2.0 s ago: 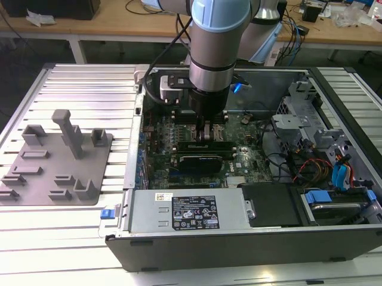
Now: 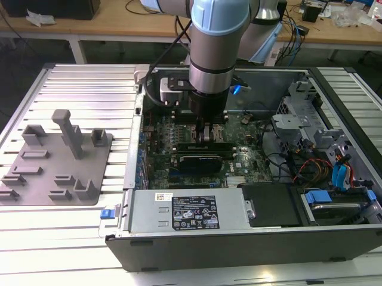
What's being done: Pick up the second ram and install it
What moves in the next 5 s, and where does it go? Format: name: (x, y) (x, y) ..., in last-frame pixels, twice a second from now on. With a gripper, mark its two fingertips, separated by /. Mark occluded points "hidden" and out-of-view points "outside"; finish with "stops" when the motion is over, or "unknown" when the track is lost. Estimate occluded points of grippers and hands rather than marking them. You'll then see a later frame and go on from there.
gripper: (198, 153)/(198, 153) (198, 154)/(198, 154) (198, 154)/(198, 154) (198, 153)/(198, 155) (198, 149)/(198, 151) (200, 148)/(201, 150) (206, 148)/(206, 150) stops

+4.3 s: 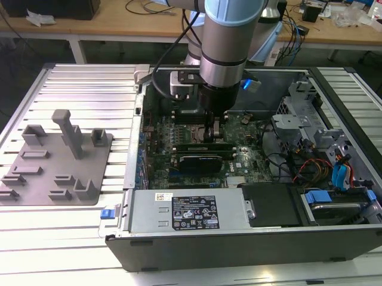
gripper: (206, 149)/(206, 149) (206, 149)/(206, 149) (206, 149)/(206, 149) (207, 149)/(207, 149) (213, 149)/(213, 149) (224, 148)/(224, 148) (227, 149)/(227, 149) stops

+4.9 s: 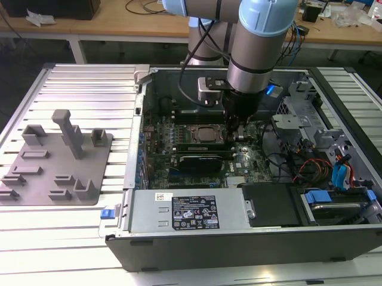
gripper: (226, 152)/(226, 152) (226, 150)/(226, 150) (227, 148)/(227, 148) (225, 148)/(225, 148) (220, 148)/(220, 148) (217, 148)/(217, 148) (214, 148)/(214, 148) (212, 148)/(212, 148) (208, 148)/(208, 148) (203, 148)/(203, 148) (199, 148)/(199, 148)

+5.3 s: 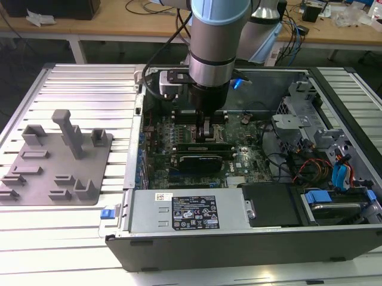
gripper: (198, 148)/(198, 148) (194, 149)/(194, 149) (192, 149)/(192, 149) (191, 150)/(191, 150) (191, 152)/(191, 152) (191, 153)/(191, 153) (191, 149)/(191, 149) (191, 148)/(191, 148) (196, 148)/(196, 148) (205, 148)/(205, 148) (207, 148)/(207, 148)

